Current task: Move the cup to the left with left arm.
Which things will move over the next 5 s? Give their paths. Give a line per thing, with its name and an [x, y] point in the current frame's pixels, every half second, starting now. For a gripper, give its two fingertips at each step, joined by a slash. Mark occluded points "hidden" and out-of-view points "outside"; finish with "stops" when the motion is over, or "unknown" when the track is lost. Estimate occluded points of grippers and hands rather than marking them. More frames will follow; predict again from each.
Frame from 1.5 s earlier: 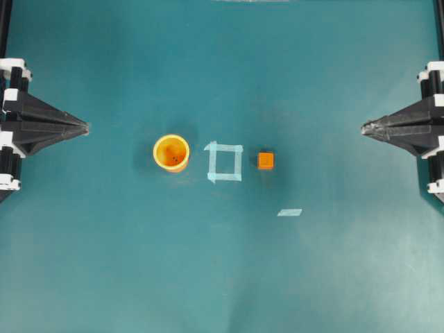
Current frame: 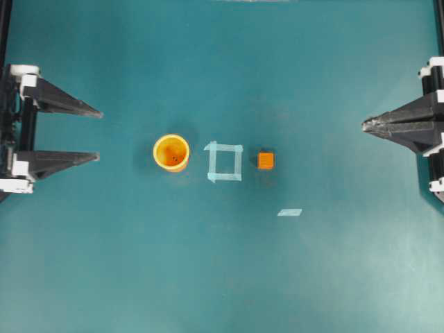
orange cup: [171, 153] [171, 153] [171, 153] [171, 153] [171, 153] [171, 153] [171, 151] [159, 152] [132, 153] [101, 156] [83, 156]
robot's left gripper: [104, 110]/[99, 161] [134, 125]/[130, 175] [136, 127]/[135, 174] [158, 133]/[157, 178] [175, 132]/[175, 176] [184, 133]/[184, 176] [184, 139]/[184, 173] [171, 139]/[171, 173] [144, 139]/[143, 174] [112, 139]/[112, 174] [97, 143]/[94, 179]

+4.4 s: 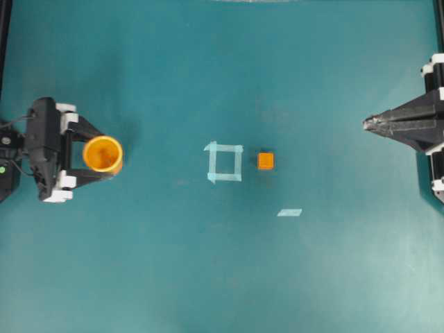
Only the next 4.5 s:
orange cup: [103, 155] [86, 156] [69, 155] stops
robot's left gripper: [116, 139]/[116, 174] [101, 141]/[99, 176] [86, 140]/[82, 178] stops
robot's right gripper: [373, 134]/[372, 116] [373, 134]/[372, 116] [372, 134]/[370, 116] [371, 134]/[370, 116] [371, 134]/[370, 116] [368, 136]/[367, 118] [365, 137]/[364, 119] stops

